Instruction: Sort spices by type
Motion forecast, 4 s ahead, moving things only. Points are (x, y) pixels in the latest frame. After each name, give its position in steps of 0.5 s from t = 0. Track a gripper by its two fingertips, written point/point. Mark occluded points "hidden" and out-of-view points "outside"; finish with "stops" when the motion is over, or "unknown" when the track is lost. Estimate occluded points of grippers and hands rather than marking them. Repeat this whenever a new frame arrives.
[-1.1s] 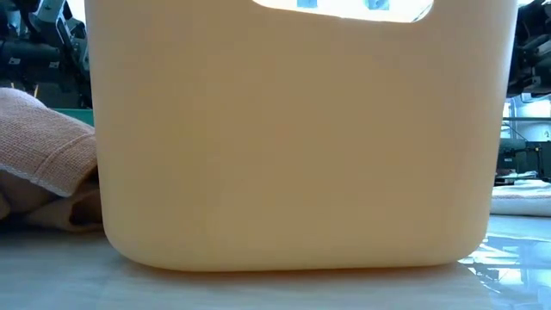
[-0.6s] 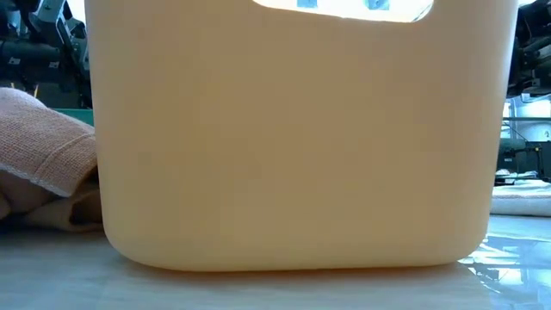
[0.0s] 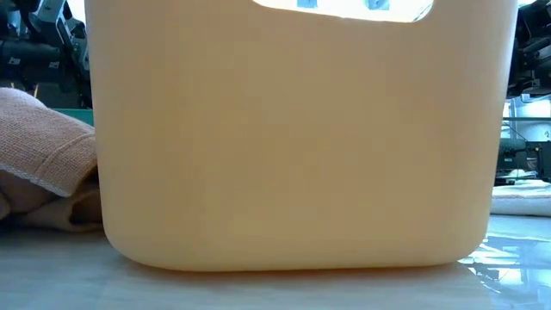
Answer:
left gripper: (110, 108)/(129, 90) (133, 100)/(147, 80) (159, 90)/(164, 65) stops

